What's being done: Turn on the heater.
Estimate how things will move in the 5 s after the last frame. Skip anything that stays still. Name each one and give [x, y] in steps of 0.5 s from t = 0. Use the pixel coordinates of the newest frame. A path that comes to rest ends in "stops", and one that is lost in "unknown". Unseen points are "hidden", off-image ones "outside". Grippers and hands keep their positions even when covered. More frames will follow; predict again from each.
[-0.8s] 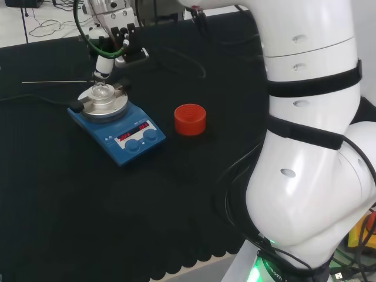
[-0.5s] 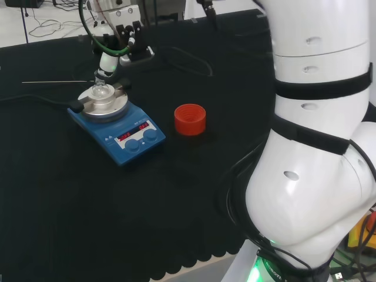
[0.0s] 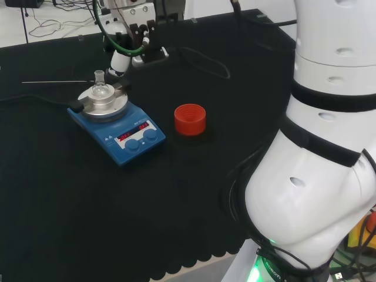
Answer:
robot's hand: [112, 67] [128, 80] [137, 100] [139, 113] [143, 114] [145, 110] [143, 119] [147, 126] [152, 132] [151, 136] [152, 139]

